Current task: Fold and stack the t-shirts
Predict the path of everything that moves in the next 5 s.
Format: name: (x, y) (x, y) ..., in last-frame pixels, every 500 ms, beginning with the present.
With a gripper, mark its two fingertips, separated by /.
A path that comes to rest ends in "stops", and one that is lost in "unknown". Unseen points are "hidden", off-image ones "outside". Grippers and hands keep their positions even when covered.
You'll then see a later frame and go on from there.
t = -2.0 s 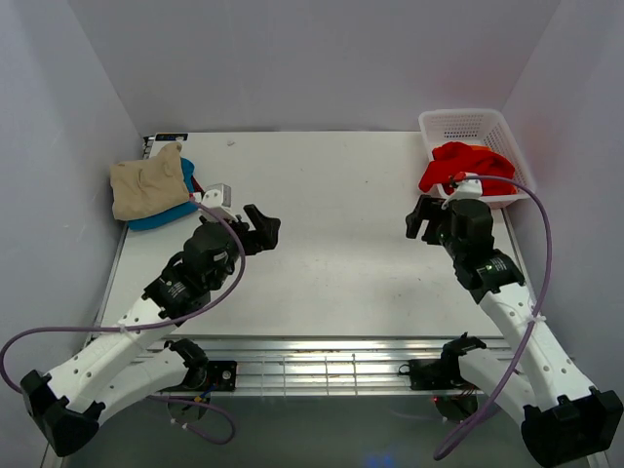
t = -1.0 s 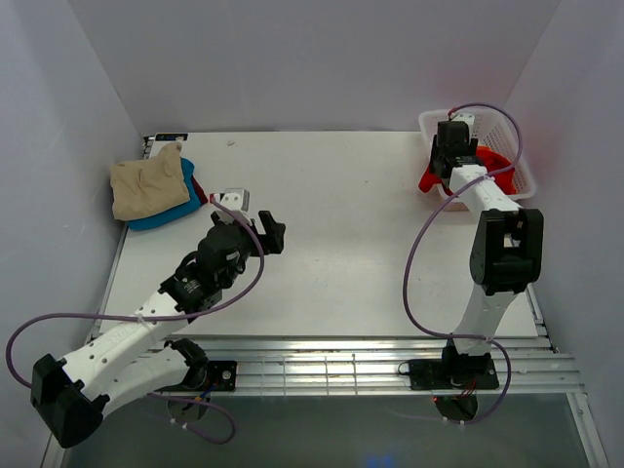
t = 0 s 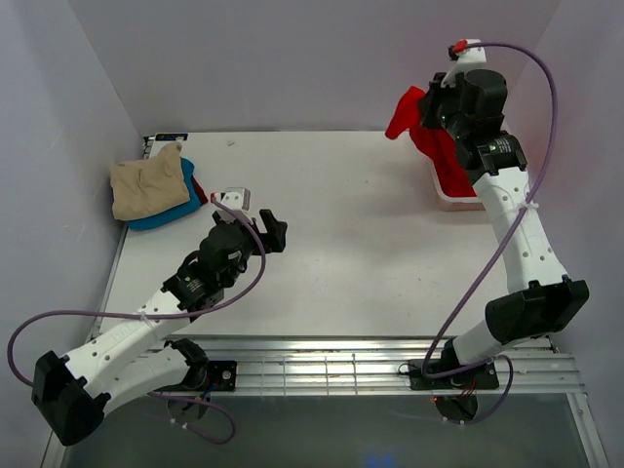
red t-shirt: (443, 142) (316, 176) (298, 206) (365, 255) (365, 255) (365, 255) (365, 255) (363, 251) (342, 169) (348, 211) (358, 192)
robot's left gripper: (252, 223)/(284, 223) (237, 224)/(269, 221) (234, 226)/(266, 222) (234, 233)/(267, 228) (227, 239)/(260, 232) (225, 237)/(258, 230) (224, 236)/(256, 228) (221, 235)/(254, 227) (221, 234)/(253, 226) (238, 235)/(270, 229) (250, 234)/(279, 230)
robot's right gripper: (419, 101)/(419, 101) (297, 106)/(297, 105) (375, 148)/(376, 147) (422, 205)/(454, 208) (291, 243)/(311, 224) (291, 234)/(307, 216) (294, 234)/(299, 228) (294, 216)/(295, 216) (342, 81)/(343, 81) (397, 122)/(398, 122) (392, 111)/(393, 111)

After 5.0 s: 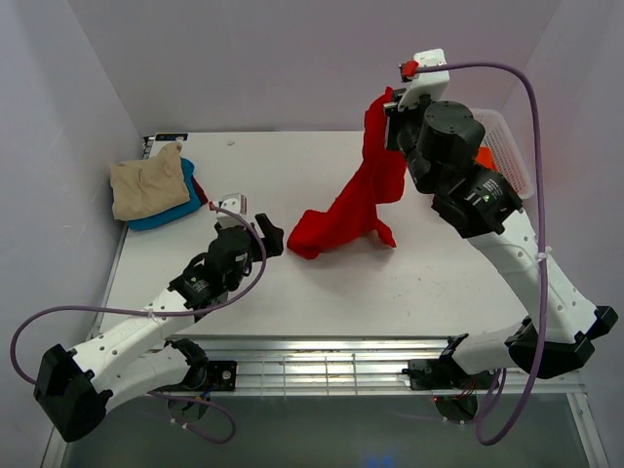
red t-shirt: (359, 190) (365, 179) (354, 211) (361, 206) (368, 201) (369, 203) (371, 205) (370, 208) (368, 219) (380, 226) (402, 230)
robot's left gripper: (253, 234)/(281, 230) (329, 254)/(357, 261) (347, 232)/(379, 238) (320, 238)/(352, 242) (332, 245)/(363, 251) (345, 236)/(376, 243) (346, 235)/(368, 240) (352, 231)/(354, 232) (282, 180)/(286, 180) (237, 162)/(244, 163) (313, 272)/(332, 287)
robot's right gripper: (390, 106)/(391, 106) (371, 67)/(372, 66) (351, 109)/(352, 108) (380, 95)/(381, 95) (395, 92)/(396, 92) (395, 100)/(396, 100) (406, 101)/(407, 101) (407, 110)/(408, 110) (420, 129)/(421, 129) (457, 106)/(458, 106) (437, 146)/(438, 146)

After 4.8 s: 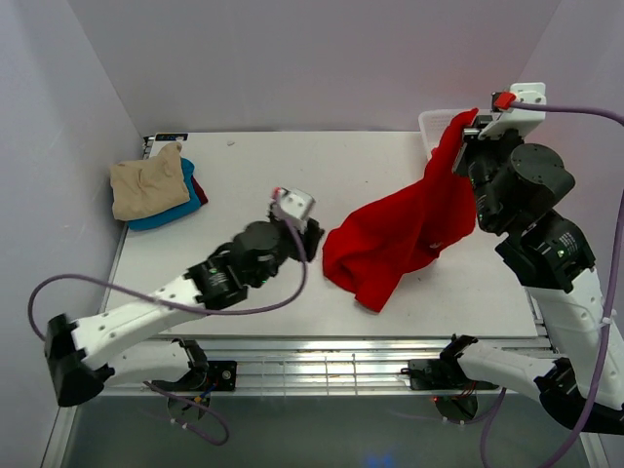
red t-shirt: (409, 224) (395, 236) (395, 241) (395, 242) (394, 240) (363, 232) (340, 241) (354, 262) (356, 264) (335, 246) (328, 112)
robot's left gripper: (301, 218)/(323, 230) (334, 267)/(353, 280) (349, 284)/(366, 296) (357, 286)/(372, 296) (360, 286)/(361, 287) (264, 185)/(265, 185) (231, 214)/(232, 215) (168, 234)/(168, 235) (176, 213)/(177, 214) (253, 168)/(254, 168) (206, 6)/(208, 6)
robot's right gripper: (463, 125)/(464, 125) (428, 154)/(429, 154) (423, 159)/(424, 159) (423, 158)/(424, 158) (423, 161)/(424, 160) (430, 150)/(431, 149) (448, 145)/(449, 145) (558, 148)/(560, 147) (497, 70)/(499, 69) (400, 80)/(401, 79) outside

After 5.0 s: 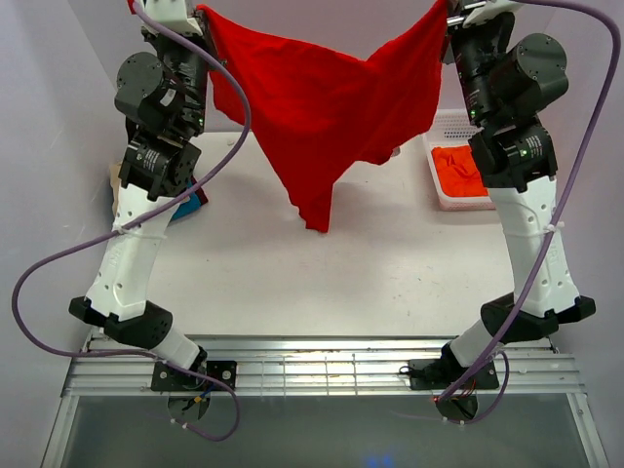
red t-shirt: (328, 100) (388, 160) (414, 233) (360, 281) (347, 277) (335, 274) (335, 274) (334, 272) (321, 264) stops
robot's left gripper: (203, 9)/(205, 9) (235, 115)/(237, 115) (179, 164)/(180, 165) (247, 213)/(248, 213) (235, 207)/(237, 207) (213, 152)/(235, 145) (249, 219)/(249, 219) (243, 225)/(243, 225) (235, 210)/(235, 210) (218, 201)/(237, 198) (206, 191)/(224, 188)
robot's right gripper: outside (485, 36)/(487, 36) outside (396, 95)/(397, 94) (365, 138)/(381, 130) (373, 131)/(404, 119) (396, 181)/(397, 181) (399, 197)/(399, 197) (383, 178)/(386, 178) (373, 155)/(397, 152) (365, 166)/(387, 163)

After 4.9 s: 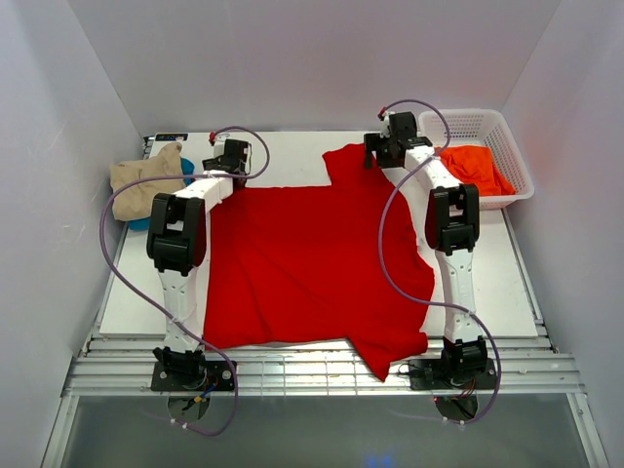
red t-shirt: (319, 263) (319, 263) (318, 263) (315, 259) (312, 257) (310, 265) (309, 276) (310, 281) stops
robot's left gripper: (209, 189)/(227, 186) (199, 195)/(217, 190) (198, 193)/(214, 188) (210, 184)/(213, 184) (211, 193)/(211, 193) (208, 187)/(208, 187) (209, 220)/(209, 220) (202, 232)/(202, 232) (190, 245)/(204, 236) (199, 216)/(199, 216) (207, 229)/(207, 229)
robot's right gripper: (366, 164)/(389, 161) (365, 166)/(381, 164) (371, 167)/(374, 166) (373, 168)/(374, 168) (380, 165)/(380, 165) (383, 175)/(384, 175) (387, 216)/(388, 216) (392, 239)/(392, 238) (388, 255)/(406, 250) (372, 225)/(390, 220) (366, 205)/(378, 201)

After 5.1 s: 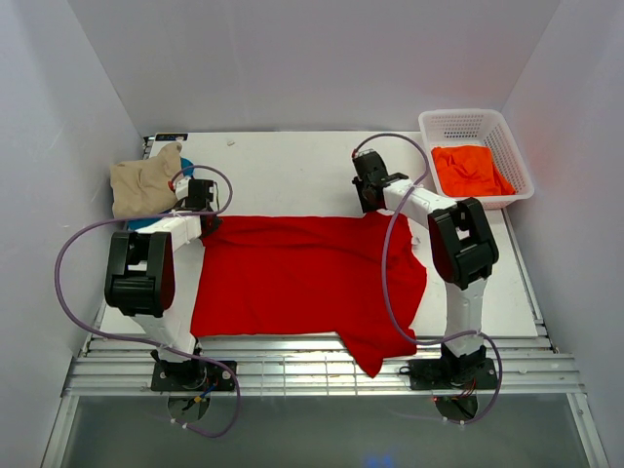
robot's right gripper: (370, 206)/(378, 203) (373, 210)/(374, 209) (374, 227)/(375, 227) (360, 261)/(360, 260) (356, 278)/(357, 277) (357, 295)/(363, 291) (370, 269)/(388, 263) (386, 270)/(403, 266) (391, 275)/(392, 274) (391, 278)/(395, 277) (388, 256)/(400, 253)

